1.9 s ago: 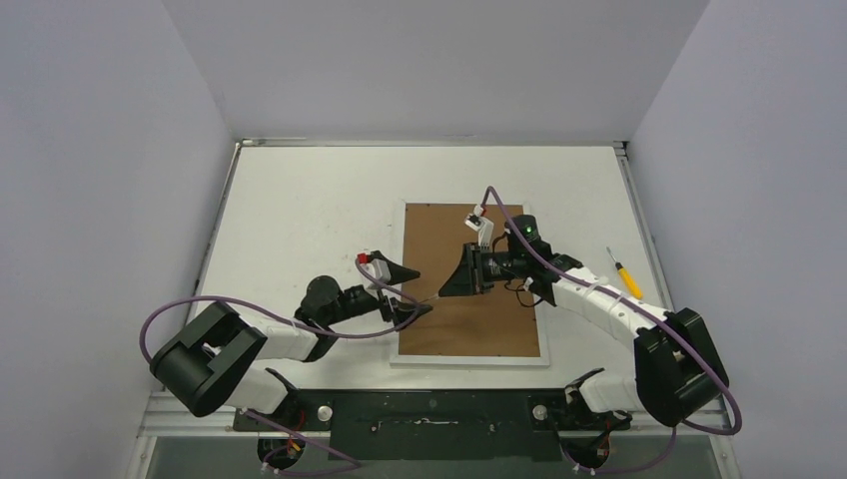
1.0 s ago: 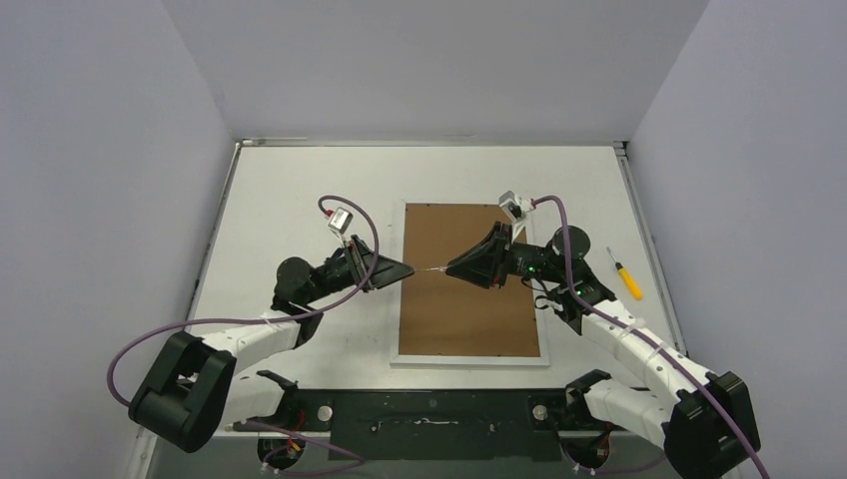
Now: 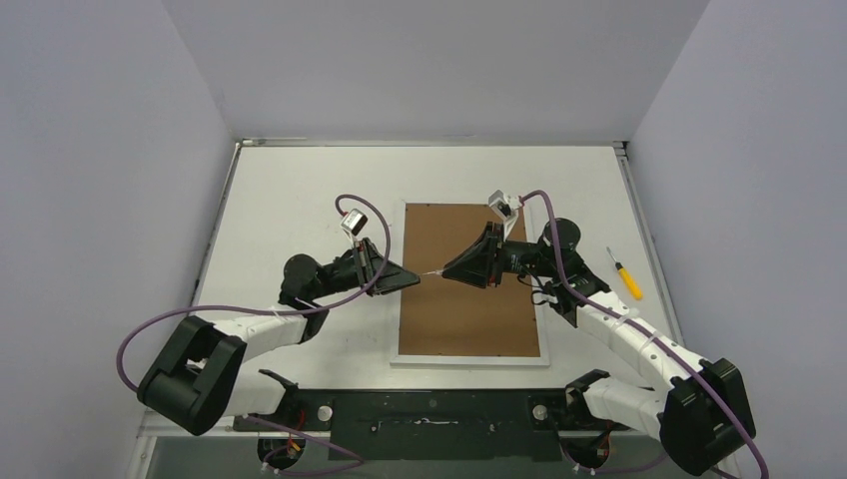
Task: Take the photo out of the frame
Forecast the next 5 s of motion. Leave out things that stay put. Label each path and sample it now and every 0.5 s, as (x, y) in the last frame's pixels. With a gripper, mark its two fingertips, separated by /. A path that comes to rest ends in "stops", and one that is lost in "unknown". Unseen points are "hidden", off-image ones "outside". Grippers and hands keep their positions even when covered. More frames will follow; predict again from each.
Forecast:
thin clear-handled screwdriver: (441, 273) (438, 274) (436, 276) (437, 278) (439, 278) (444, 268) (476, 243) (493, 242) (473, 256) (453, 227) (445, 214)
robot's left gripper: (419, 277)/(418, 276) (419, 276)/(418, 275) (418, 277)/(417, 277) (418, 279)/(418, 279) (418, 279)/(418, 279) (408, 271)/(412, 269) (349, 263)/(371, 250) (369, 248)/(398, 243) (380, 247)/(406, 245) (390, 248)/(404, 248) (392, 254)/(411, 253)
robot's right gripper: (443, 272)/(444, 267) (444, 274)/(445, 269) (438, 273)/(446, 262) (437, 272)/(440, 275) (439, 275)/(440, 277) (446, 266)/(447, 268) (473, 238)/(477, 240) (491, 237)/(495, 240) (475, 264)/(479, 266) (449, 225)/(453, 226) (438, 204)/(441, 206)

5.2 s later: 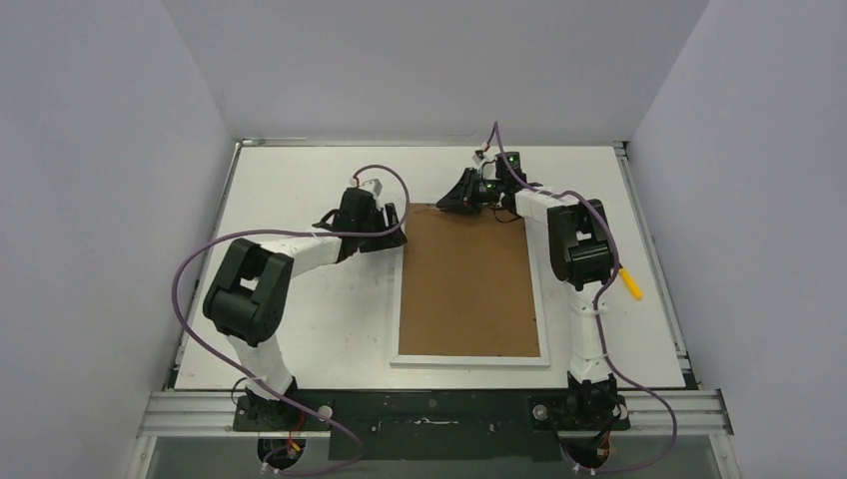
robot's left gripper: (385, 244)/(405, 240) (383, 211)/(397, 206) (386, 209)/(398, 205) (390, 208)/(399, 204) stops

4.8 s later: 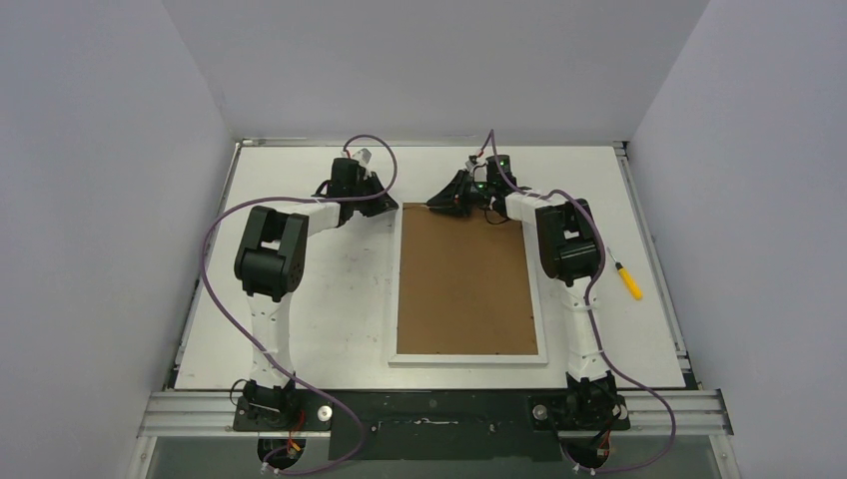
white picture frame with brown backing: (464, 278) (467, 280) (471, 281) (475, 283) (478, 284) stops
thin clear-handled screwdriver: (434, 205) (436, 207) (440, 208) (444, 208) (448, 209) (452, 210) stops
robot's left gripper: (396, 207)/(398, 206) (398, 207)/(400, 206) (397, 212)/(404, 209) (399, 216)/(409, 212) (405, 218)/(417, 215) (414, 221)/(420, 220) stops
robot's right gripper: (426, 206)/(429, 209) (431, 209)/(434, 212) (437, 209)/(439, 212) (440, 207)/(443, 211) (448, 210)/(451, 214) (449, 210)/(451, 214) stops

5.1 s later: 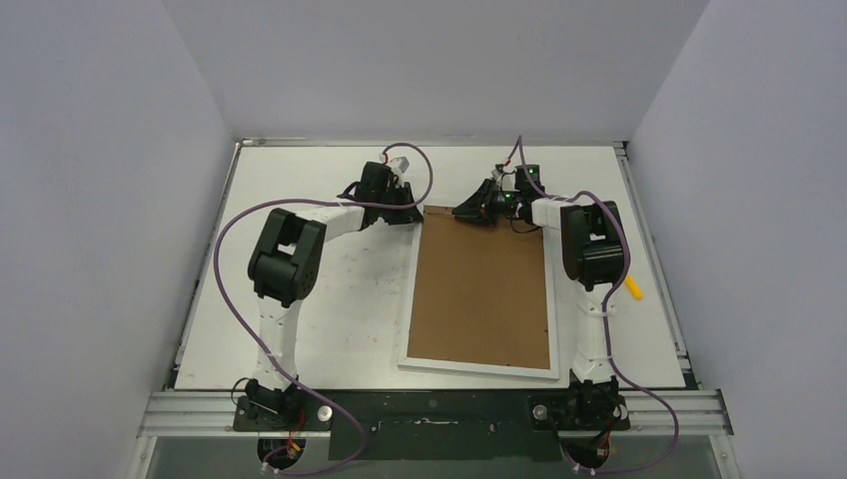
thin clear-handled screwdriver: (459, 213) (457, 211) (455, 210) (453, 210) (449, 209) (436, 208) (423, 207) (452, 213) (506, 215) (555, 217) (508, 239)
robot's left gripper: (415, 220)/(420, 220) (415, 220)/(420, 220) (415, 220)/(420, 220) (415, 220)/(419, 220) (410, 219)/(415, 219) (408, 217)/(412, 217) (407, 217)/(412, 217) (406, 217)/(412, 217) (388, 225)/(408, 224) (388, 249)/(413, 248) (442, 270)/(461, 276)
robot's right gripper: (455, 213)/(457, 217) (452, 212)/(454, 216) (450, 211)/(452, 215) (449, 213)/(451, 216) (442, 212)/(444, 215) (432, 218)/(434, 222) (415, 212)/(418, 215) (438, 218)/(441, 221) (497, 223)/(502, 224) (548, 217)/(554, 218) (497, 246)/(501, 246)

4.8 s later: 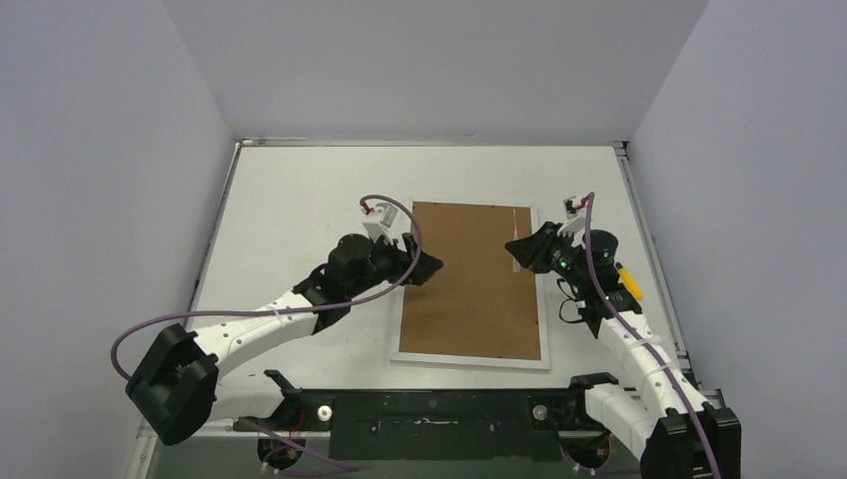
thin clear-handled screwdriver: (515, 241) (495, 236) (491, 239) (479, 245) (464, 268) (462, 274) (466, 270) (462, 265) (454, 260) (444, 253) (434, 269)
robot's left gripper: (420, 258)/(441, 261) (475, 273)/(488, 280) (490, 273)/(495, 277) (478, 271)/(480, 272) (453, 291)/(455, 293) (448, 299)/(451, 302) (436, 273)/(452, 282) (444, 265)/(456, 272) (448, 267)/(454, 271) (445, 265)/(446, 266) (425, 279)/(427, 280)
robot's right gripper: (507, 244)/(512, 244) (481, 241)/(483, 239) (481, 246)/(483, 244) (478, 240)/(498, 235) (466, 252)/(489, 251) (466, 265)/(469, 265) (481, 259)/(483, 261) (468, 253)/(469, 255) (462, 249)/(463, 251) (461, 242)/(469, 259) (465, 254)/(473, 263)

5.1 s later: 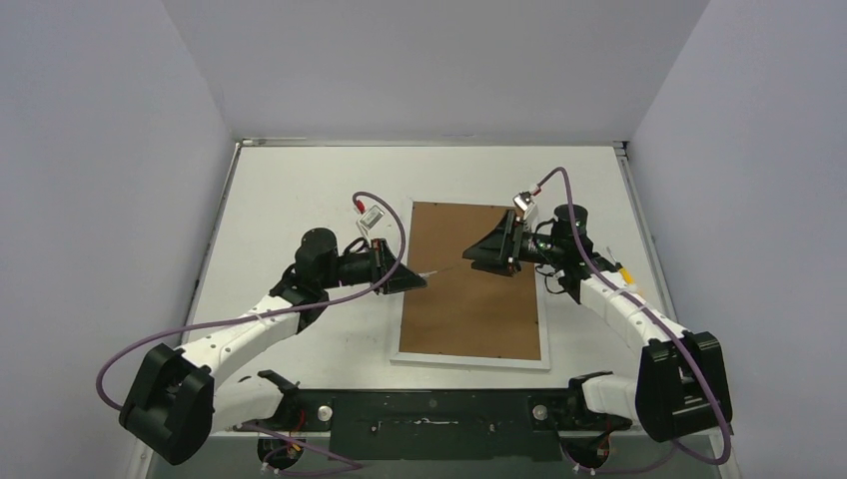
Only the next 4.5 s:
thin clear-handled screwdriver: (433, 273) (427, 288) (426, 286) (429, 290) (433, 292) (433, 286) (431, 278) (426, 277) (411, 283) (392, 283)
robot's left gripper: (425, 280)/(426, 281) (423, 293)/(425, 296) (425, 288)/(427, 292) (428, 294)/(429, 297) (425, 287)/(433, 305) (428, 275)/(433, 278) (421, 271)/(423, 269) (422, 275)/(422, 274) (403, 282)/(405, 281) (370, 275)/(373, 273)
robot's right gripper: (463, 254)/(471, 264) (446, 277)/(449, 285) (449, 281)/(449, 287) (450, 283)/(449, 287) (450, 288)/(450, 289) (450, 274)/(450, 273) (448, 269)/(448, 268) (448, 270)/(448, 270) (465, 255)/(484, 253) (519, 265)/(553, 280)

